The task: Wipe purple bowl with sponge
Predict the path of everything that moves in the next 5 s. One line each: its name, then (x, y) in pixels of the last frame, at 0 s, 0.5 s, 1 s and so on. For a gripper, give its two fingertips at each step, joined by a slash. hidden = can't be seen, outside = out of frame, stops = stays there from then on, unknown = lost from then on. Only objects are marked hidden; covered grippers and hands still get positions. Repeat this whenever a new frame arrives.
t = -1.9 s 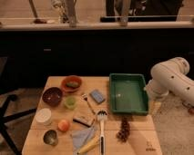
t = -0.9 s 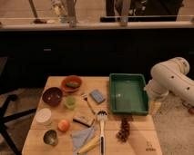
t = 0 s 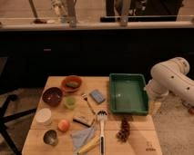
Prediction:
robot's right gripper: (150, 112)/(144, 90) (146, 113)/(140, 91) (134, 112)/(131, 90) (122, 107)/(122, 87) (111, 106)/(112, 87) (110, 106)/(111, 87) (114, 105)/(116, 88) (106, 105)/(109, 88) (98, 106)/(103, 88) (92, 107)/(97, 90) (90, 105)/(95, 89)

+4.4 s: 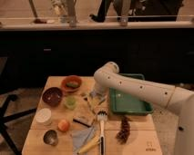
blue sponge: (97, 97) (97, 97) (97, 97) (97, 97) (97, 97) (97, 97) (97, 97) (96, 97) (95, 94) (91, 91) (80, 92)
robot's right gripper: (93, 107)/(98, 90) (90, 105)/(95, 89) (87, 105)/(92, 89) (90, 103)/(96, 89) (94, 102)/(101, 88) (94, 105)/(102, 92) (94, 106)/(101, 94) (97, 102)/(99, 97) (97, 96)/(97, 95) (94, 93)/(94, 92) (84, 94)/(84, 93)

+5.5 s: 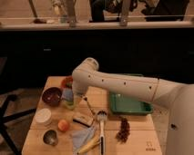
blue sponge: (70, 95) (70, 95) (65, 95) (55, 95) (48, 95) (46, 94) (48, 96) (49, 96) (50, 95) (50, 97) (50, 99)
robot's right gripper: (75, 97)/(74, 95) (74, 97)/(74, 96) (70, 96)/(70, 95) (61, 96)/(61, 94) (51, 95)/(51, 94) (50, 94)/(50, 93) (52, 96)/(52, 95) (52, 95)/(51, 94) (53, 93)/(52, 92) (56, 95)/(55, 94) (54, 97)/(54, 96)

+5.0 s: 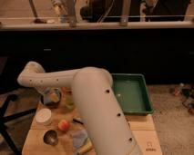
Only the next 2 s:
robot's right gripper: (54, 97)/(54, 96) (51, 96)/(51, 95) (54, 95)/(53, 95) (56, 91)/(55, 91) (53, 97)/(53, 97)

